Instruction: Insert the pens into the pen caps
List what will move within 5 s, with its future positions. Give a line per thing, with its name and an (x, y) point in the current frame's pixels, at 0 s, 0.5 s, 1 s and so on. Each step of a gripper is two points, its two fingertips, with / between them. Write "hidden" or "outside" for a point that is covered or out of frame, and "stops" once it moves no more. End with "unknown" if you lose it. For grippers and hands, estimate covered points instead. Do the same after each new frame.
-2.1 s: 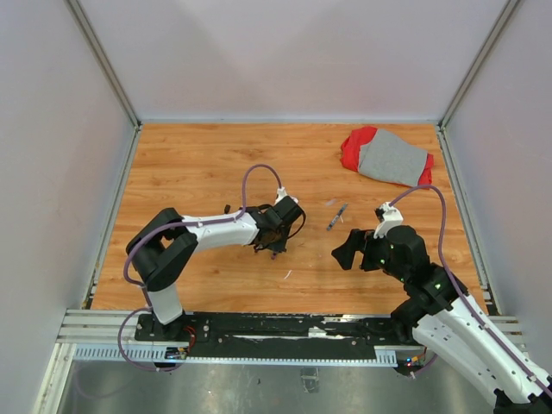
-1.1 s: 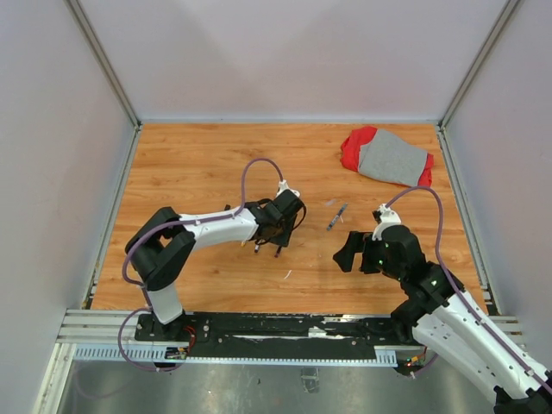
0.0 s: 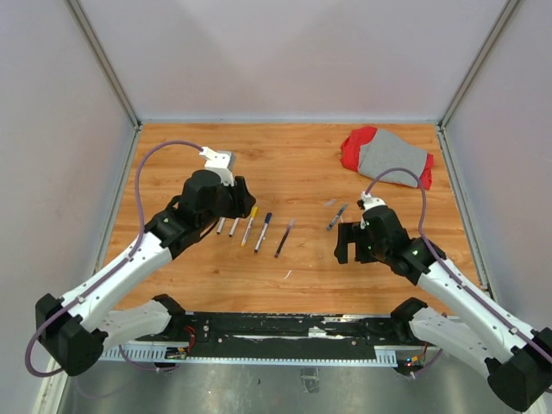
blue pen: (337, 216) (337, 216) (337, 216) (337, 216) (338, 216) (338, 216) (354, 231) (354, 242) (336, 240) (312, 241) (301, 239)
robot's left gripper: (241, 197)/(255, 199) (227, 203)/(244, 208) (224, 207)/(242, 213) (225, 209)/(243, 215) (225, 209)/(243, 215) (228, 211)/(245, 218) (226, 210)/(244, 216) (232, 214)/(253, 219) (260, 230)/(279, 236) (278, 231)/(292, 239) (284, 235)/(297, 243)
robot's right gripper: (337, 251)/(367, 248) (342, 242)/(372, 244) (343, 234)/(371, 237) (337, 211)/(360, 215) (336, 209)/(351, 213) (340, 210)/(350, 212) (355, 220)/(357, 221) (354, 230)/(357, 230) (333, 225)/(335, 225) (308, 226)/(310, 226) (302, 223)/(303, 223)

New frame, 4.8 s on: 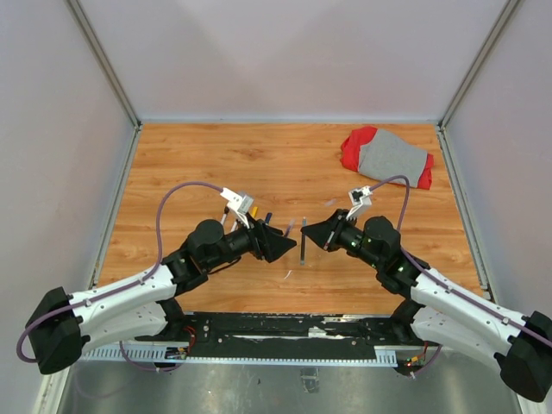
blue pen: (303, 241) (300, 236) (299, 234) (298, 231) (287, 217) (253, 205) (236, 200) stops
robot's left gripper: (283, 233)/(296, 242) (288, 237)/(299, 246) (297, 245)/(302, 249) (299, 245)/(300, 246) (291, 233)/(293, 234) (251, 213)/(254, 214) (234, 216)/(236, 217) stops
robot's right gripper: (303, 227)/(305, 227) (300, 222)/(302, 222) (299, 220)/(300, 220) (299, 220)/(300, 220) (306, 220)/(316, 218) (330, 220)/(351, 215) (324, 212)/(347, 209) (320, 194)/(342, 201) (325, 196)/(342, 206) (329, 201)/(341, 208) (330, 202)/(334, 204)

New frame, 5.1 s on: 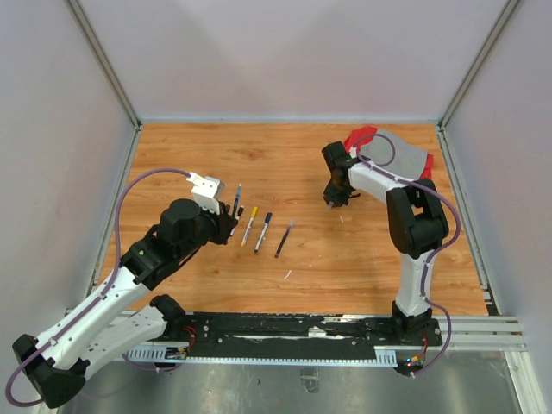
blue pen: (236, 204) (236, 204) (236, 204) (236, 204) (236, 204) (246, 209) (265, 219) (288, 229) (304, 235) (308, 235) (309, 235)
clear pen cap: (330, 204) (334, 228) (332, 248) (332, 254) (331, 259) hidden hidden hidden (319, 214) (322, 207) (320, 209)
robot's left gripper: (234, 219)/(237, 220) (235, 219)/(237, 220) (235, 219)/(237, 220) (235, 219)/(238, 220) (235, 219)/(238, 220) (239, 220)/(242, 220) (265, 234)/(267, 235) (291, 248)/(293, 250) (304, 250)/(305, 252) (307, 253)/(308, 255) (307, 253)/(308, 255)
robot's right gripper: (330, 204)/(333, 205) (332, 227)/(335, 227) (328, 257)/(332, 256) (326, 259)/(332, 257) (329, 258)/(331, 258) (333, 259)/(334, 258) (339, 240)/(340, 240) (325, 224)/(326, 224) (321, 211)/(322, 211) (324, 204)/(325, 204) (321, 208)/(322, 208)

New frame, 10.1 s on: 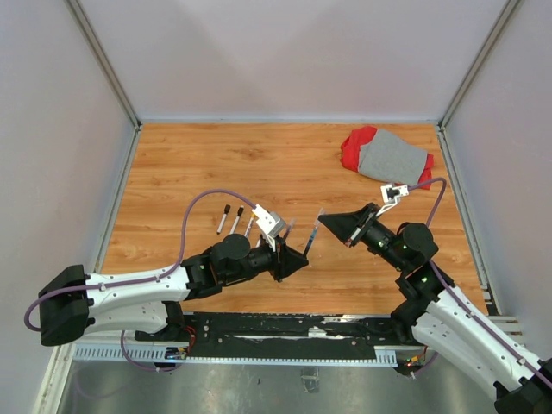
blue pen: (310, 241) (310, 241) (310, 241) (310, 241) (310, 241) (304, 246) (297, 252) (271, 229) (248, 219) (231, 216) (226, 215)
clear pen cap: (319, 216) (320, 216) (320, 216) (320, 216) (320, 216) (325, 217) (333, 217) hidden (326, 263) (319, 264) (320, 265)
robot's left gripper: (307, 259)/(308, 261) (307, 259)/(309, 261) (307, 259)/(309, 261) (308, 258)/(309, 260) (308, 258)/(309, 260) (308, 259)/(309, 261) (304, 267)/(305, 269) (274, 245)/(276, 246) (250, 233)/(252, 235) (234, 230)/(236, 231) (228, 229)/(231, 230)
robot's right gripper: (320, 216)/(321, 216) (321, 216)/(321, 216) (321, 216)/(322, 215) (323, 215)/(323, 215) (321, 216)/(322, 216) (321, 218)/(322, 217) (331, 215)/(332, 213) (333, 235)/(335, 235) (328, 260)/(330, 259) (315, 262)/(317, 260) (318, 268)/(320, 261)

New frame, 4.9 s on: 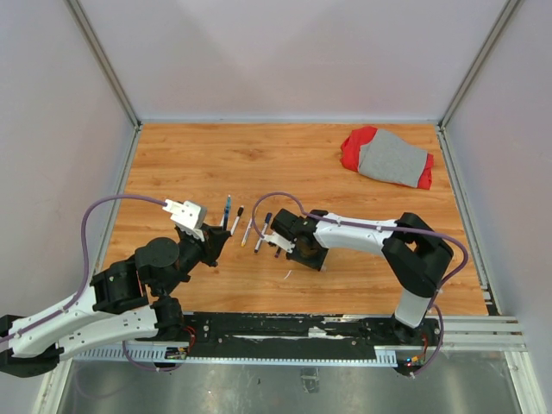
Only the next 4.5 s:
robot's right gripper: (318, 267)/(320, 261) (312, 267)/(320, 250) (306, 251)/(332, 247) (314, 253)/(337, 261) (313, 257)/(333, 265) (314, 260)/(331, 267) (319, 263)/(330, 267) (318, 258)/(328, 254) (312, 262)/(319, 253) (312, 272)/(316, 262)

